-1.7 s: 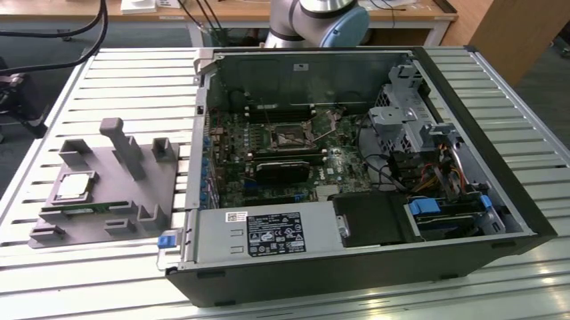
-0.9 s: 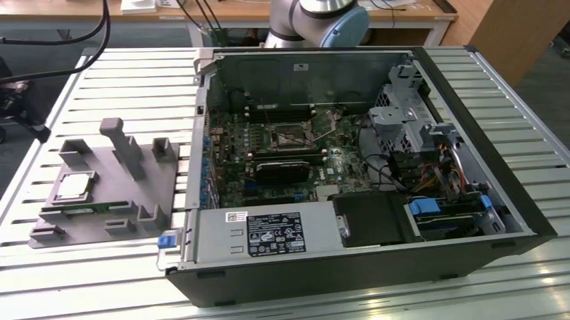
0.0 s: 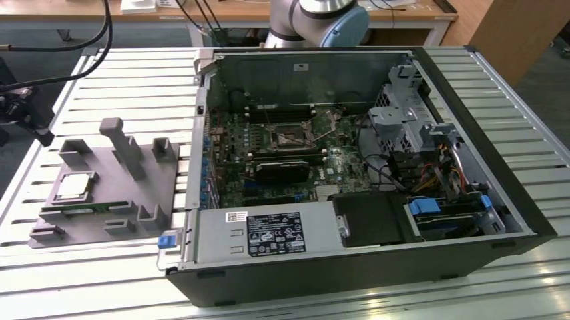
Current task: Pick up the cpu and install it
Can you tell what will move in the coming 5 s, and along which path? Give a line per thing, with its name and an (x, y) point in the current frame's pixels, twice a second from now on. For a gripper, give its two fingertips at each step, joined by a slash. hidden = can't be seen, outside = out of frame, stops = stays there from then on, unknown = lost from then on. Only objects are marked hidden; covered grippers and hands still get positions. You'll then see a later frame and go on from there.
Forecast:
gripper: (50, 150)/(8, 150) (51, 151)/(10, 151) (52, 153)/(11, 153) (54, 154)/(13, 154) (55, 156)/(14, 156) (56, 157)/(16, 157) (57, 159)/(17, 159) (57, 160)/(17, 160) stops

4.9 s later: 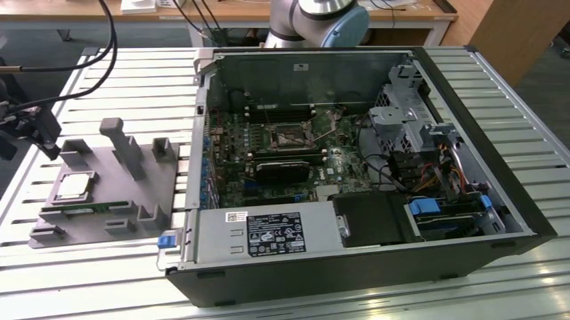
gripper: (56, 163)/(16, 164) (56, 164)/(16, 165) (57, 165)/(16, 167) (60, 167)/(19, 170) (67, 171)/(26, 173) (71, 174)/(32, 177) (74, 177)/(35, 179) (75, 178)/(37, 180) (77, 180)/(39, 182) (78, 184)/(41, 186) (83, 187)/(46, 189)

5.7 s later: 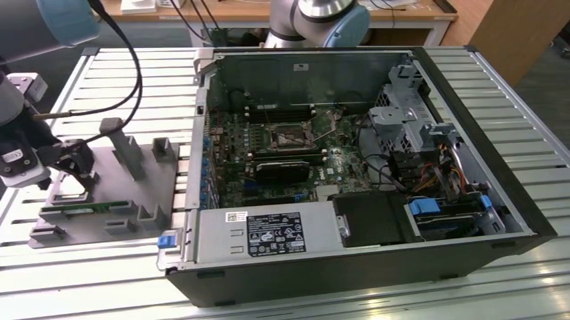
gripper: (88, 190)/(51, 193) (89, 191)/(53, 194) (90, 191)/(54, 195) (90, 192)/(58, 195) stops

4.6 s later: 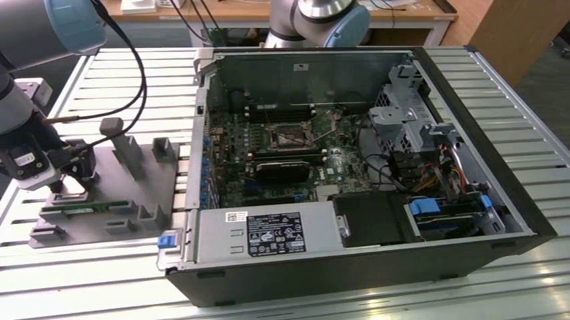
silver square CPU: (74, 186) (73, 185) (72, 184) (71, 182) (69, 180) (67, 178) (66, 177) stops
gripper: (89, 193)/(63, 195) (88, 192)/(62, 195) (87, 191)/(61, 194) (86, 190)/(60, 192) (85, 188)/(58, 191) (83, 186)/(55, 188) (82, 185)/(54, 187) stops

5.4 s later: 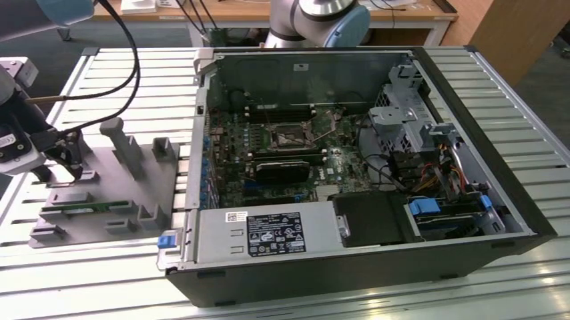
silver square CPU: (62, 174) (61, 173) (61, 173) (60, 172) (59, 172) (57, 170) (56, 169) (55, 168) (53, 166) (51, 164) (49, 162)
gripper: (79, 182)/(51, 185) (79, 181)/(51, 184) (78, 181)/(50, 183) (77, 180)/(49, 182) (77, 179)/(48, 182) (75, 178)/(47, 180) (74, 176)/(45, 179) (72, 175)/(44, 177) (71, 173)/(42, 176) stops

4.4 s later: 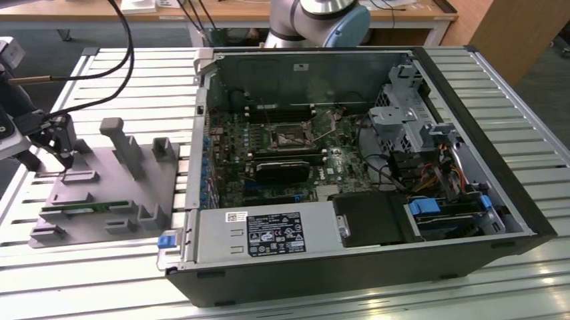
silver square CPU: (52, 164) (49, 163) (48, 161) (46, 160) (45, 158) (43, 157) (41, 155) (39, 153) (38, 151) (36, 149) (34, 147)
gripper: (70, 172)/(41, 174) (68, 170)/(39, 173) (67, 169)/(37, 171) (66, 167)/(36, 170) (65, 166)/(34, 168) (63, 164)/(33, 167) (62, 163)/(31, 165) (60, 161)/(29, 163) (58, 159)/(27, 161) (57, 157)/(25, 159) (55, 155)/(23, 158)

